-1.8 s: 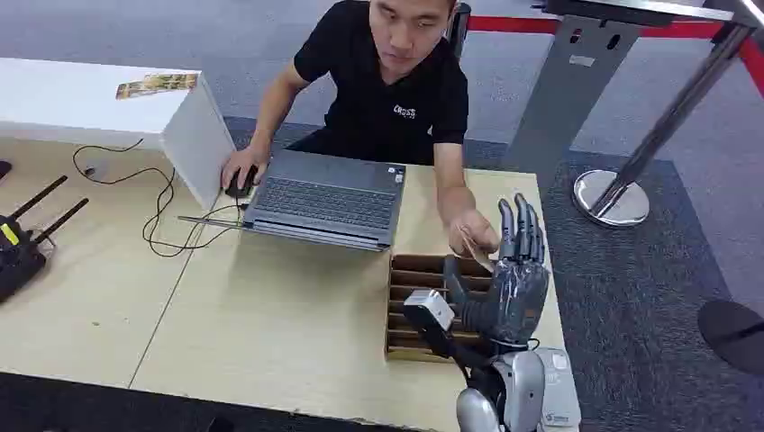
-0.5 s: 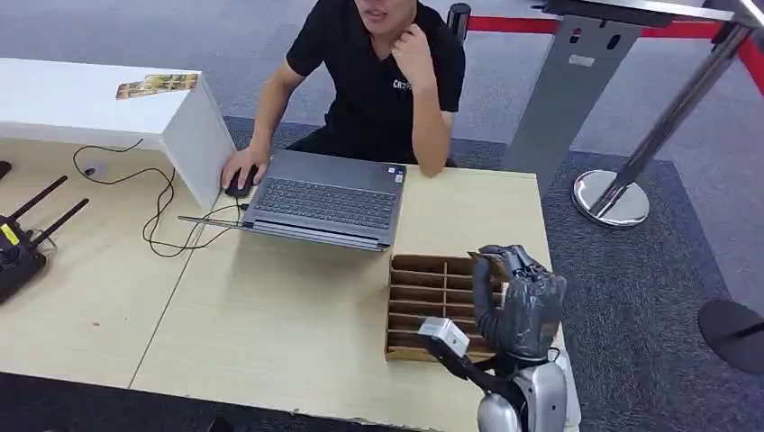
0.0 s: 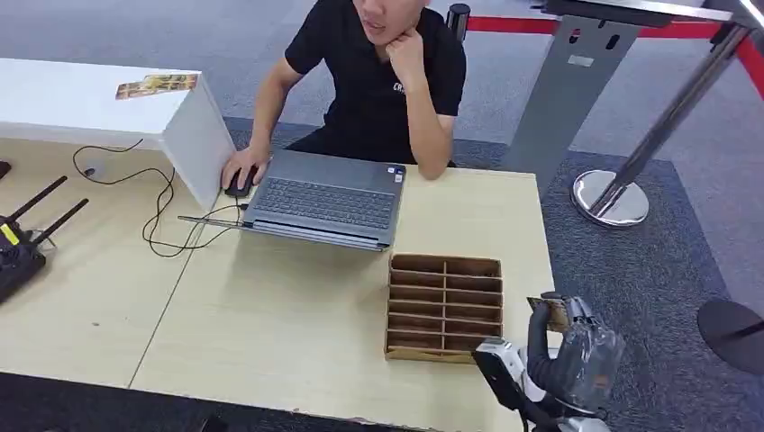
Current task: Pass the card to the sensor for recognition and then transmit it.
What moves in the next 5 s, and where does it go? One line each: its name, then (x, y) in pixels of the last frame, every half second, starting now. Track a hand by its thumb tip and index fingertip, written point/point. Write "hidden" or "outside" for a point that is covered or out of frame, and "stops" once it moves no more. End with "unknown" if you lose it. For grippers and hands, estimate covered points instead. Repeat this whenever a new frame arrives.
gold printed card: (548, 314) (566, 329) (579, 345) (586, 366) (595, 371) (612, 346) (629, 321) (596, 301) (563, 280) (530, 277) (518, 273)
robot hand: (543, 306)/(543, 295) (560, 321)/(565, 313) (572, 338)/(579, 332) (578, 360)/(585, 353) (589, 365)/(598, 358) (606, 339)/(615, 332) (622, 313)/(632, 306) (589, 294)/(596, 286) (556, 274)/(561, 267) (524, 270)/(525, 259) (510, 268)/(511, 258)
human hand on the right: (413, 31)/(400, 37) (422, 30)/(404, 41) (421, 37)/(410, 46) (410, 47)/(414, 52) (409, 46)/(412, 53) (412, 49)/(414, 55) (414, 51)/(417, 56) (469, 129)/(469, 149) (523, 208)/(522, 241) (530, 221)/(526, 259) (531, 239)/(507, 274)

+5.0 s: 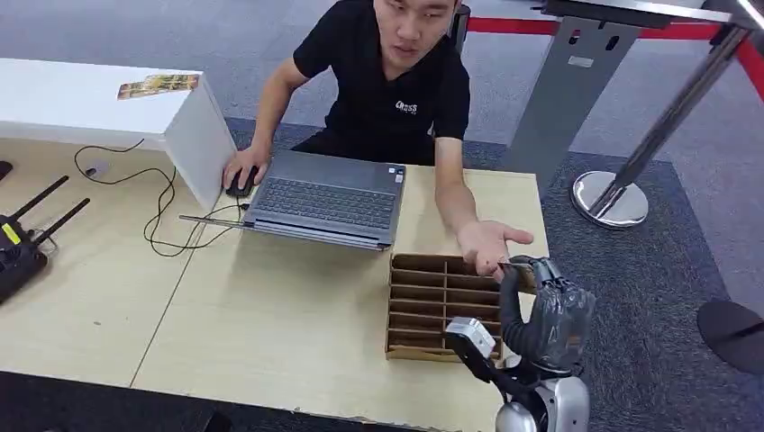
gold printed card: (518, 273) hidden hidden hidden (398, 128) hidden hidden hidden hidden hidden hidden
robot hand: (510, 268)/(511, 258) (494, 278)/(528, 244) (478, 288)/(545, 230) (485, 288)/(563, 229) (497, 285)/(574, 231) (479, 288)/(537, 231) (451, 292)/(499, 232) (443, 298)/(487, 237) (443, 301)/(484, 240) stops
human hand on the right: (531, 239)/(507, 274) (521, 269)/(511, 302) (511, 298)/(515, 330) (450, 210)/(452, 234) (373, 123)/(372, 137) (345, 145)/(348, 153) (357, 156)/(361, 161) (354, 156)/(359, 161) (359, 158)/(362, 163) outside outside

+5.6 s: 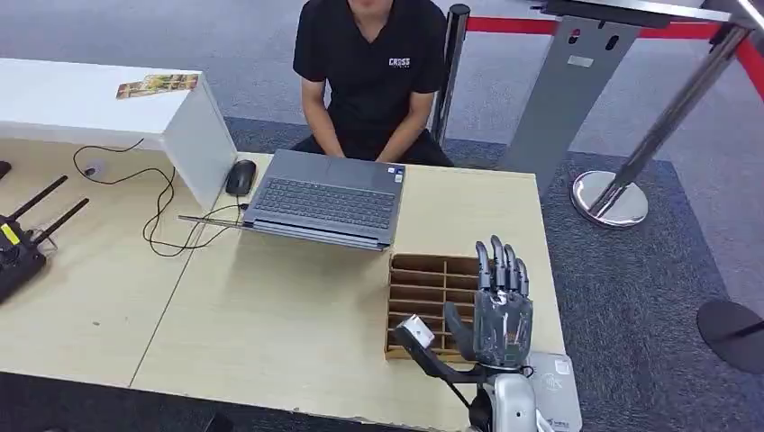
robot hand: (449, 304)/(480, 242) (453, 302)/(484, 242) (456, 302)/(484, 242) (456, 305)/(483, 245) (462, 303)/(488, 243) (466, 299)/(492, 239) (468, 295)/(494, 236) (470, 292)/(494, 234) (471, 290)/(494, 234) (479, 288)/(495, 247) (488, 285)/(497, 263)

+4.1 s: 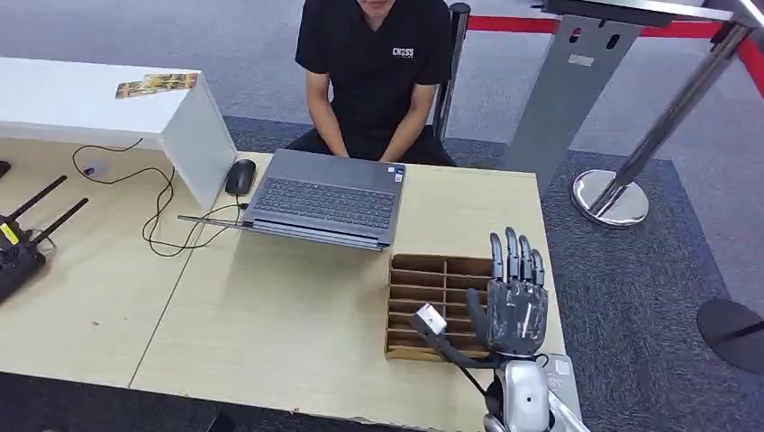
gold printed card: (489, 276) (488, 277) (486, 278) (481, 275) (474, 270) (468, 266) stops
gold printed card: hidden hidden hidden hidden hidden hidden hidden hidden (369, 125) (467, 240) (455, 248)
robot hand: (472, 290)/(494, 234) (480, 287)/(496, 250) (489, 284)/(497, 267) (493, 283)/(498, 273) (492, 282)/(497, 272) (488, 285)/(501, 267) (483, 298)/(499, 237) stops
human hand on the left: outside outside outside outside outside outside outside outside (357, 119)/(362, 134) (368, 154)/(363, 160) (365, 156)/(361, 161)
human hand on the right: outside outside outside outside outside outside outside (383, 140)/(381, 147) (371, 126)/(372, 136) (475, 232)/(483, 242) (468, 254)/(479, 268)

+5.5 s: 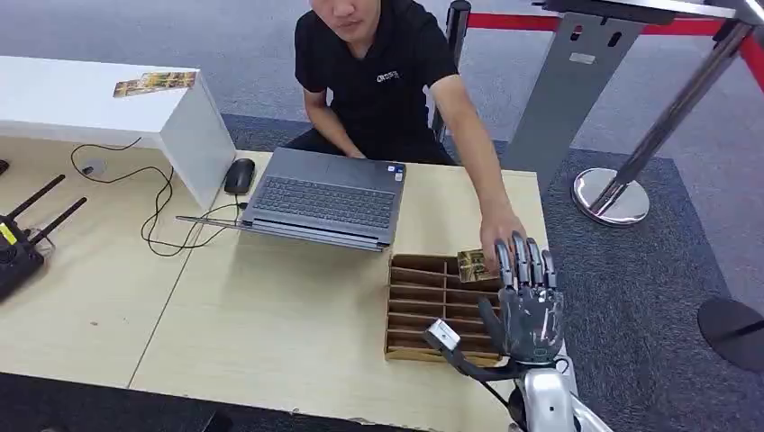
gold printed card: (477, 265) (485, 242) (437, 147) (363, 135) hidden hidden hidden hidden hidden hidden hidden
robot hand: (483, 300)/(500, 241) (483, 300)/(500, 242) (477, 297)/(494, 236) (478, 299)/(494, 239) (481, 298)/(498, 239) (489, 296)/(512, 235) (492, 292)/(513, 235) (492, 290)/(512, 233) stops
human hand on the right: (492, 267)/(507, 267) (492, 247)/(504, 257) (437, 159)/(436, 175) (364, 144)/(364, 152) (371, 156)/(376, 161) stops

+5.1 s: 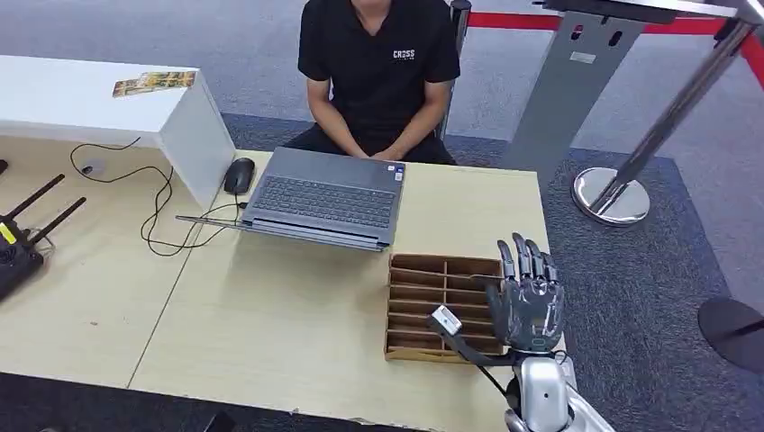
robot hand: (492, 285)/(501, 241) (494, 285)/(500, 251) (495, 285)/(501, 254) (499, 284)/(503, 261) (502, 282)/(504, 267) (519, 283)/(525, 270) (555, 287)/(575, 267) (592, 290)/(624, 264) (558, 285)/(615, 234) (507, 285)/(551, 229) (473, 300)/(501, 240)

